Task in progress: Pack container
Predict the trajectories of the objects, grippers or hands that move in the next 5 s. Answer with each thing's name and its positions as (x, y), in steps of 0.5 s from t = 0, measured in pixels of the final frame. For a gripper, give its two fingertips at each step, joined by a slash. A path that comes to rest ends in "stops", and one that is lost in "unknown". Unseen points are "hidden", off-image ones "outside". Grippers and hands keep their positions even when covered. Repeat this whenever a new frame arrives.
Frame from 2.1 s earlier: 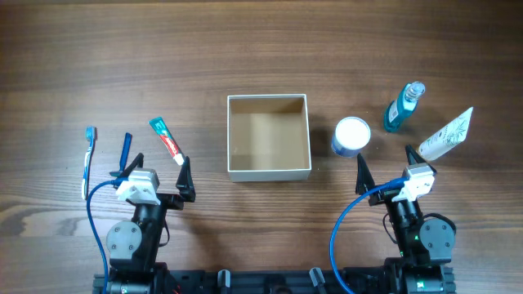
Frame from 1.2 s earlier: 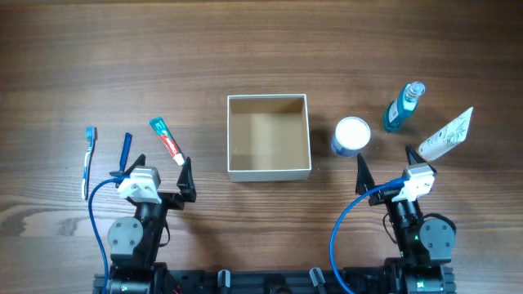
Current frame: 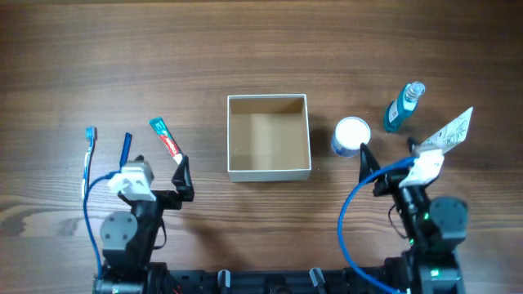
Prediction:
round white-topped jar: (351, 136) (351, 136) (351, 136) (351, 136) (349, 136) (351, 137) (359, 114) (260, 108) (252, 115) stops
robot's left gripper: (143, 156)/(184, 157) (141, 142)/(184, 137) (145, 151)/(187, 145) (147, 152)/(188, 145) (146, 152)/(188, 145) (146, 152)/(188, 145) (146, 152)/(188, 145) (143, 154)/(185, 147) stops
robot's right gripper: (364, 145)/(407, 138) (366, 105)/(411, 102) (346, 128)/(385, 126) (334, 131)/(372, 128) (333, 136)/(371, 134) (338, 135)/(367, 134) (343, 107)/(376, 104) (248, 110)/(277, 94) (238, 116)/(265, 103) (235, 117)/(268, 101) (385, 49)/(432, 65)

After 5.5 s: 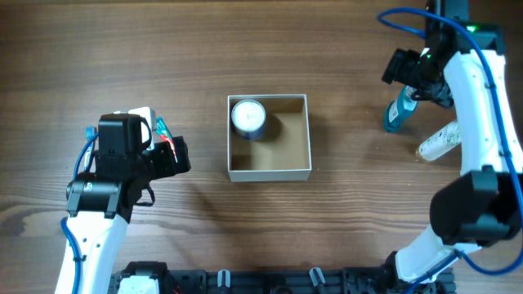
teal mouthwash bottle: (403, 107) (403, 107) (403, 107) (403, 107) (402, 107) (362, 98) (313, 93) (281, 110) (280, 112) (287, 115) (291, 117)
robot's right gripper: (390, 81)/(431, 98) (389, 96)/(429, 110) (388, 95)/(426, 108) (394, 99)/(418, 106) (400, 101)/(411, 105) (388, 99)/(402, 101) (301, 95)/(316, 92) (274, 103)/(287, 101) (268, 101)/(288, 99) (295, 83)/(330, 82) (439, 71)/(478, 91)

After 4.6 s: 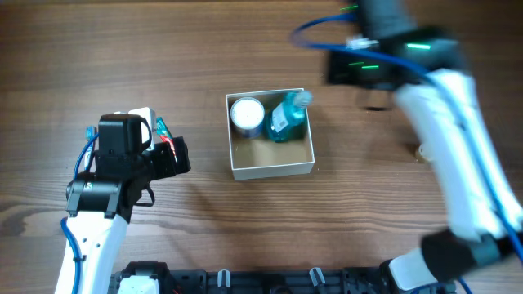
teal mouthwash bottle: (288, 116) (291, 117) (290, 118) (290, 118) (290, 117) (289, 117) (288, 117) (295, 113) (300, 110) stops
robot's right gripper: (337, 67)/(376, 72) (438, 72)/(477, 92) (365, 91)/(397, 96) (297, 101)/(330, 99) (296, 102)/(324, 102) (298, 103)/(309, 103) (296, 105)/(309, 103) (300, 100)/(313, 98) (300, 92)/(313, 88) (294, 93)/(318, 85) (378, 58)/(425, 67)

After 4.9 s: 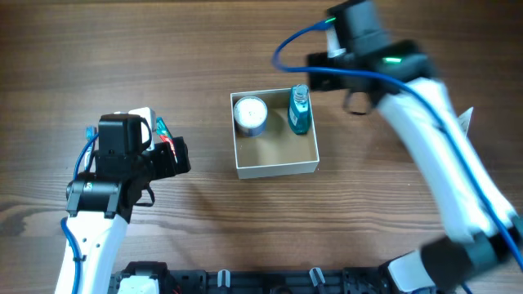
white lotion tube: (446, 136) (446, 136) (446, 136) (436, 126) (378, 106) (285, 86) (282, 85) (281, 96) stops
robot's right gripper: (318, 67)/(358, 63) (466, 102)/(505, 135) (448, 127)/(465, 138) (453, 132)/(455, 134) (373, 72)/(376, 71) (282, 77)/(285, 76) (287, 78)/(289, 78) (282, 87)/(284, 86) (269, 84)/(290, 79) (265, 72)/(301, 65) (398, 75)/(442, 92)

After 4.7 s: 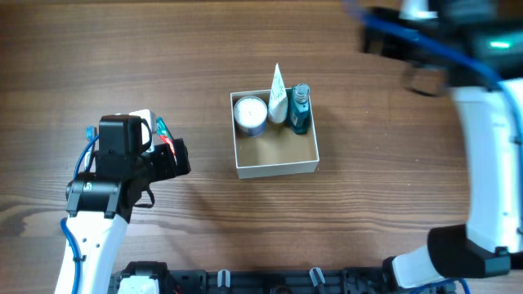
red and teal toothpaste tube: (168, 141) (168, 141) (168, 141) (168, 142) (166, 141) hidden hidden (275, 160) stops
robot's left gripper: (143, 158)/(185, 151) (137, 151)/(178, 136) (153, 150)/(187, 130) (158, 151)/(184, 136) (171, 146)/(171, 146) (215, 95)/(216, 95) (275, 135)/(275, 136) (262, 141)/(271, 159) (172, 102)/(199, 109) (134, 115)/(156, 110) (134, 115)/(157, 110)
robot's right gripper: (365, 33)/(415, 43) (395, 114)/(438, 130) (387, 146)/(429, 160) (387, 145)/(429, 159) (387, 145)/(429, 159) (387, 144)/(429, 159) (388, 144)/(430, 159) (388, 144)/(430, 158) (399, 143)/(399, 143) (339, 150)/(340, 150) (318, 156)/(319, 156)

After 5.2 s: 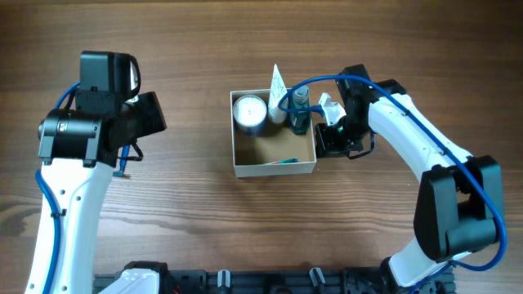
blue razor: (123, 156) (123, 156) (123, 156) (123, 156) (123, 156) (125, 156) (134, 152) (141, 145) hidden hidden (269, 156)
robot's left gripper: (134, 115)/(157, 110) (130, 118)/(162, 110) (103, 130)/(149, 112) (100, 157)/(136, 138) (108, 157)/(142, 142) (124, 151)/(139, 145) (131, 149)/(132, 149) (150, 115)/(150, 115) (262, 133)/(262, 133) (273, 130)/(273, 131) (242, 117)/(254, 139)
robot's right gripper: (316, 156)/(316, 156) (319, 154)/(321, 154) (379, 104)/(424, 113) (384, 110)/(429, 119) stops

